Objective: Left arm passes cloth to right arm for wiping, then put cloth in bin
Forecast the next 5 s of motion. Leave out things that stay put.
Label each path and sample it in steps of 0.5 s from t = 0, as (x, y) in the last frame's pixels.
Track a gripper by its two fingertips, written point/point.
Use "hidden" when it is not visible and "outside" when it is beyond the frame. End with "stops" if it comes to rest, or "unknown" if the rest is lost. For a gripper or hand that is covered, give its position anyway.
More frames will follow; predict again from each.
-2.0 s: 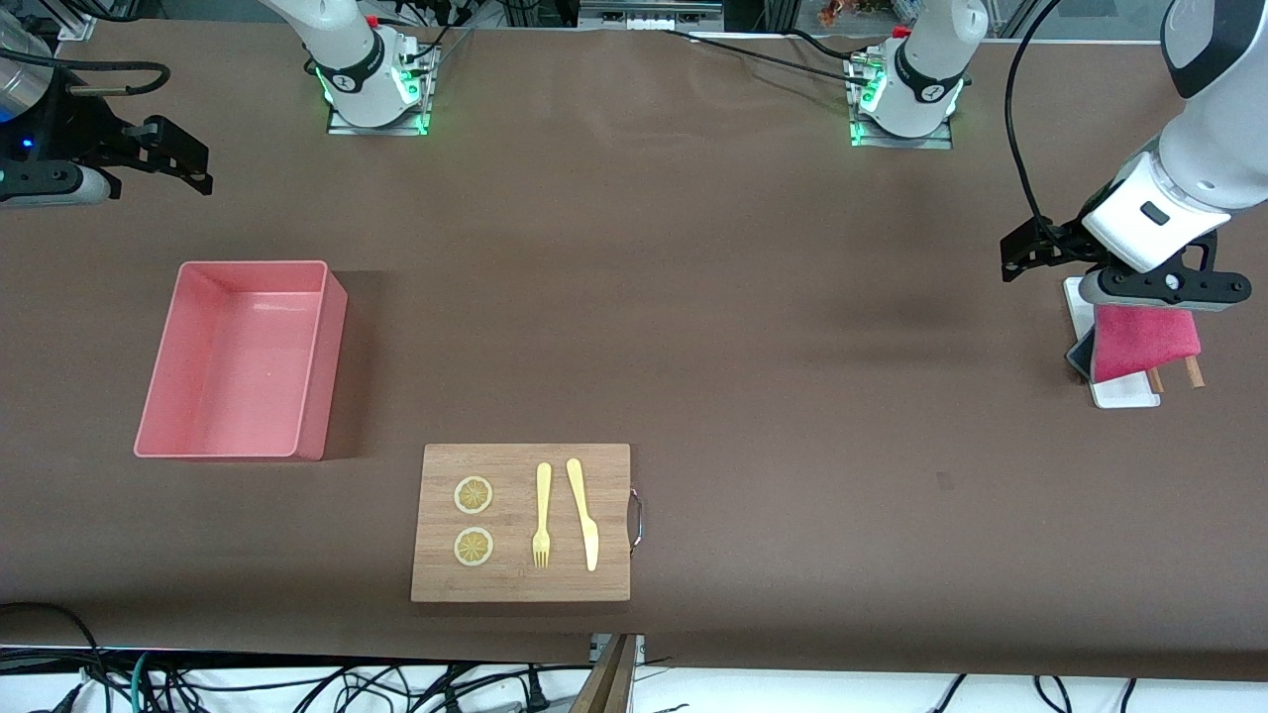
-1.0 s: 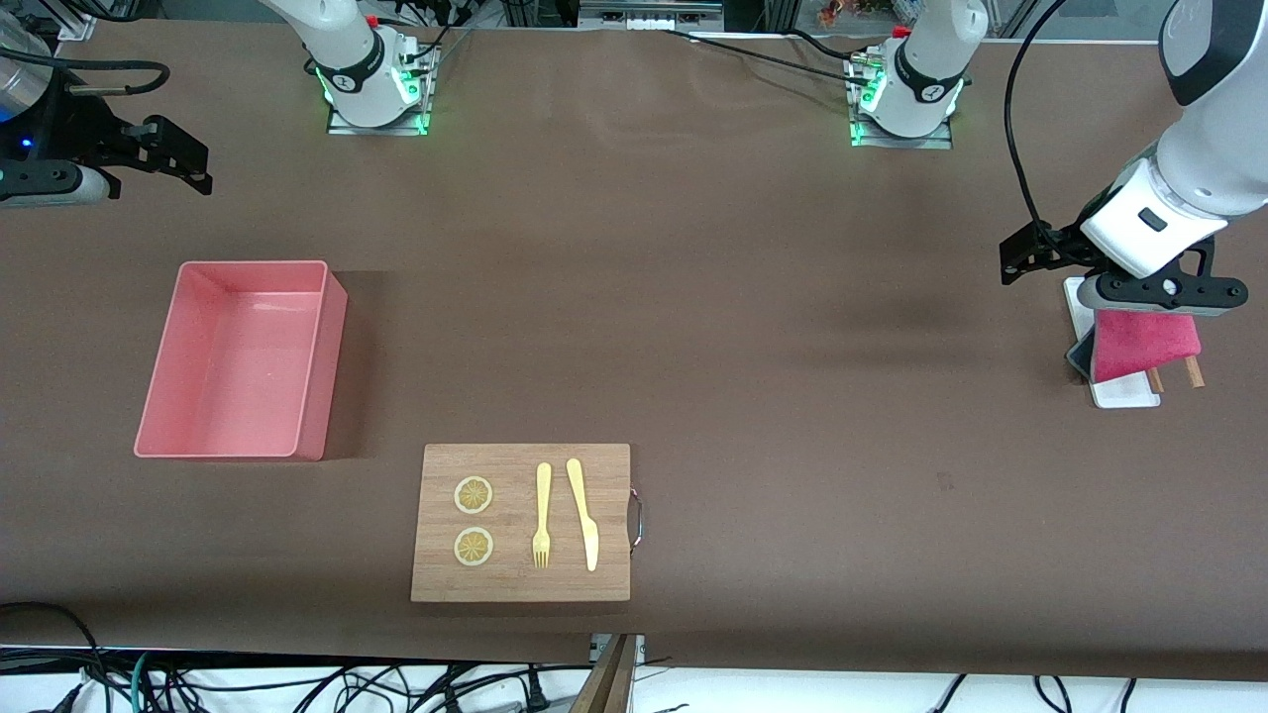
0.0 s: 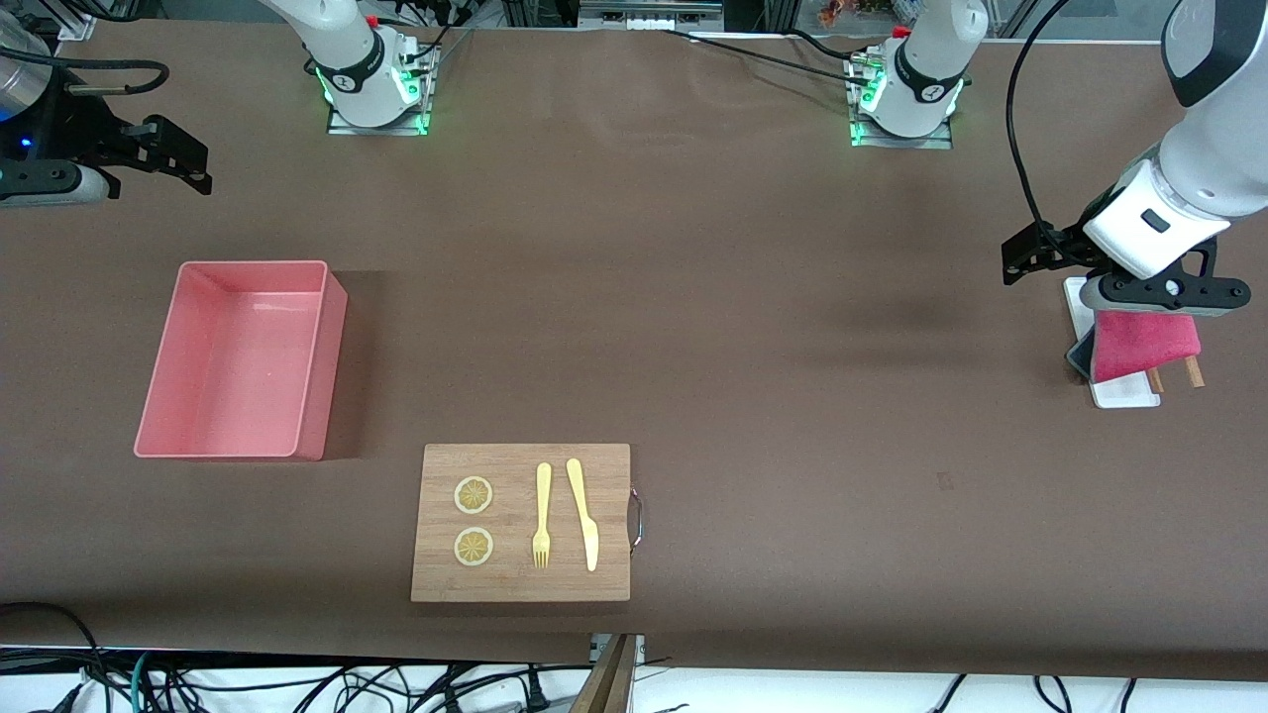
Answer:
pink and grey cloth: (1137, 337) (1137, 337) (1137, 337) (1137, 337) (1137, 337) (1137, 337) (1137, 337) (1137, 337) (1139, 336) (1151, 328) (1171, 299)
robot's left gripper: (1006, 276)/(1083, 281) (1011, 278)/(1087, 284) (1094, 295)/(1164, 307) (1219, 288)/outside (1234, 304)/outside (1210, 308)/(1219, 363) (1187, 315)/(1190, 368) (1174, 309)/(1172, 352) (1166, 324)/(1166, 327) (1215, 310)/(1215, 311) (1214, 264)/(1214, 265)

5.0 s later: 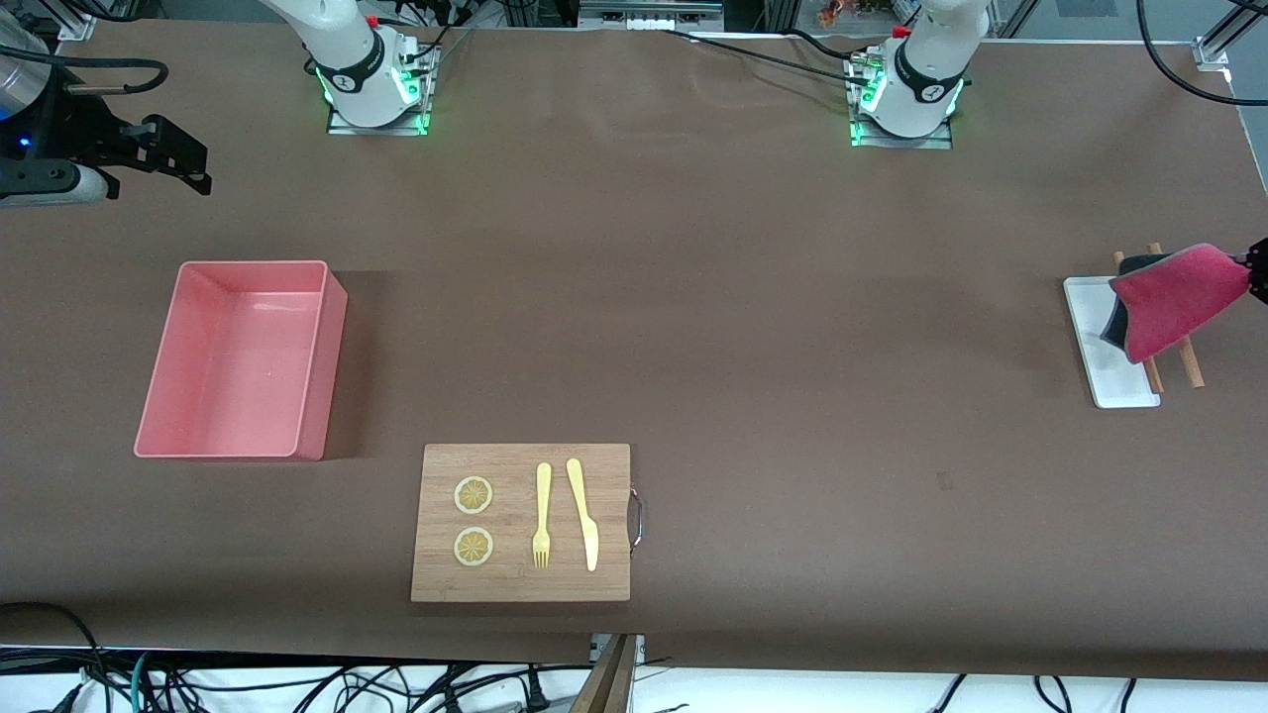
pink and grey cloth: (1175, 299) (1030, 307) (878, 300) (696, 311) (572, 296) (545, 286) (543, 293) (550, 295) (561, 295) (572, 295) (540, 305)
robot's left gripper: (1215, 264)/(1215, 265) (1082, 263)/(1083, 264) (886, 260)/(887, 261) (696, 255)/(697, 257) (562, 231)/(563, 232) (517, 232)/(518, 233) (523, 240)/(524, 241) (547, 240)/(548, 241) stops
robot's right gripper: (120, 191)/(204, 188) (122, 197)/(205, 194) (135, 190)/(219, 181) (281, 194)/(337, 141) (416, 270)/(442, 203) (491, 296)/(514, 229) (502, 301)/(522, 238) (503, 317)/(516, 257) (505, 330)/(521, 274) (541, 328)/(556, 276) (550, 315)/(553, 306)

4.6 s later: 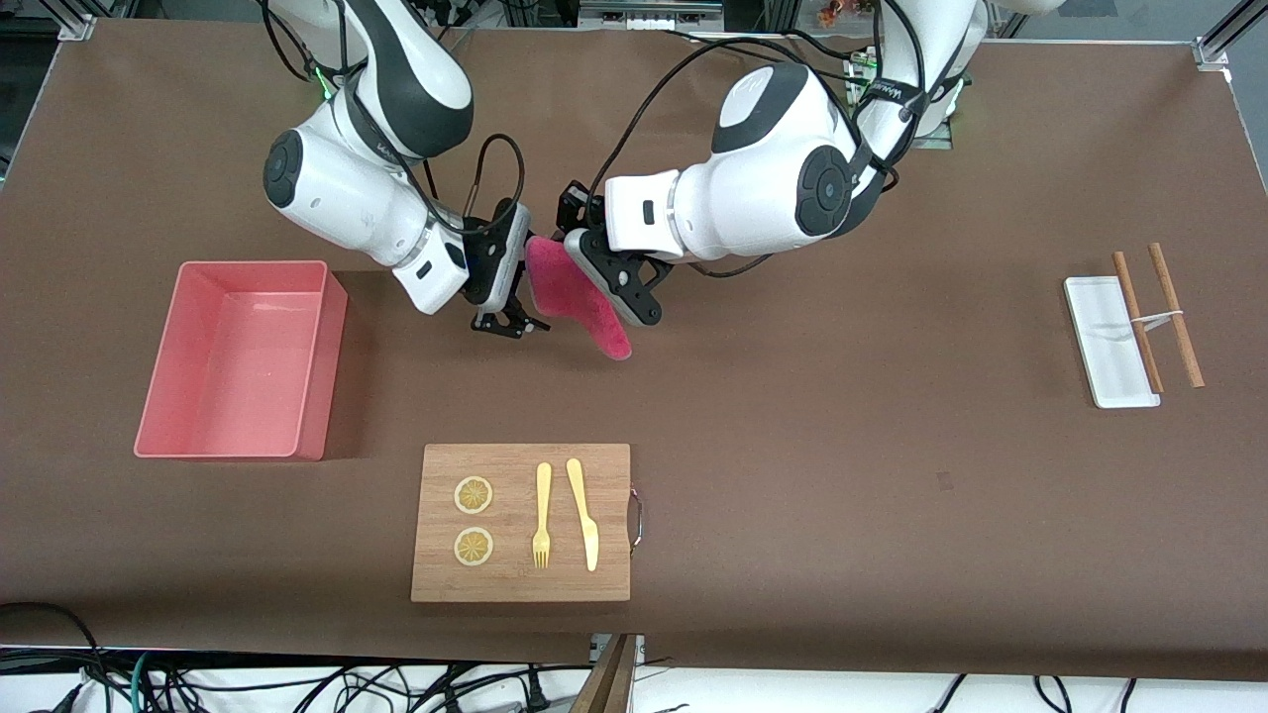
pink and grey cloth: (575, 295) (529, 309) (483, 323) (446, 326) (427, 344) (495, 355) (591, 345) (625, 335) (590, 331) (482, 352) (392, 352)
robot's left gripper: (556, 236)/(557, 237) (556, 235)/(558, 238) (605, 230)/(638, 268) (791, 269)/(850, 315) (934, 262)/(1006, 306) (1015, 290)/(1102, 313) (1028, 246)/(1108, 259) stops
robot's right gripper: (544, 328)/(558, 282) (546, 314)/(547, 312) (480, 317)/(481, 315) (416, 312)/(418, 311) (405, 320)/(407, 320) (479, 330)/(481, 330) (587, 324)/(589, 324) (663, 291)/(665, 291) (579, 325)/(580, 325) (463, 347)/(465, 347) (377, 333)/(379, 333)

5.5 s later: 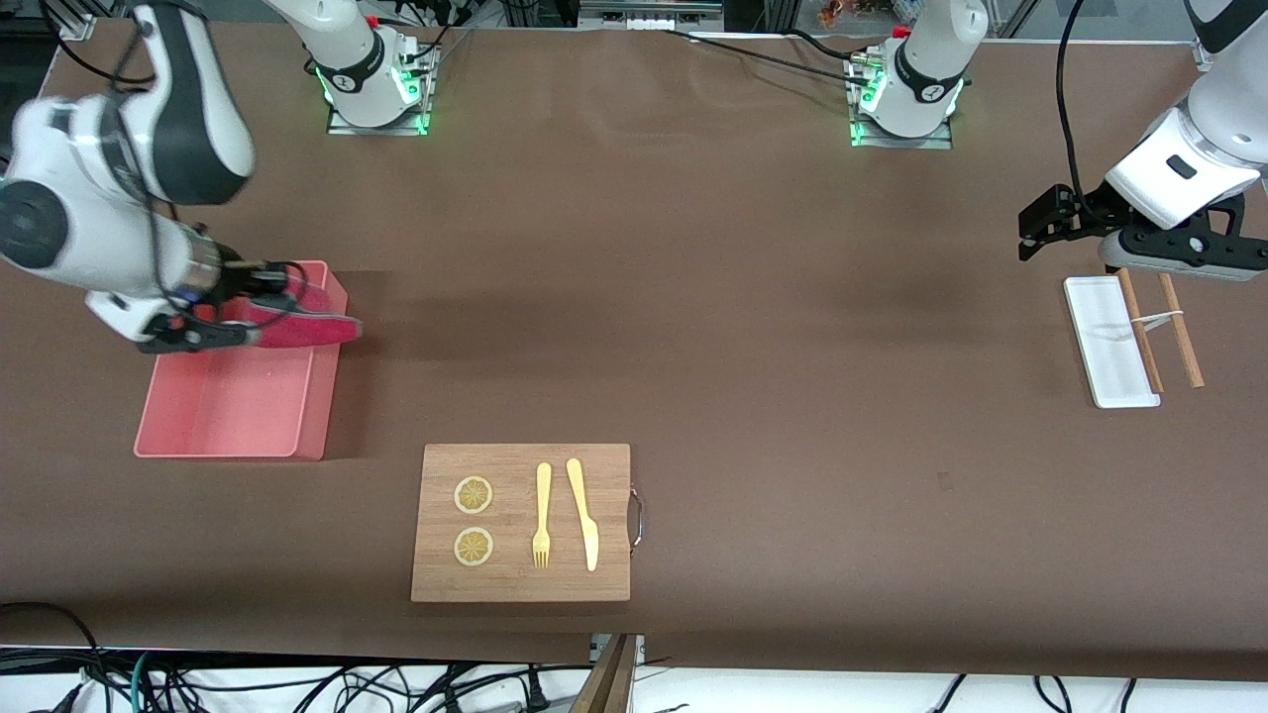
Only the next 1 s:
robot's right gripper: (269, 292)/(271, 292) (224, 292)/(242, 291) (163, 279)/(228, 273)

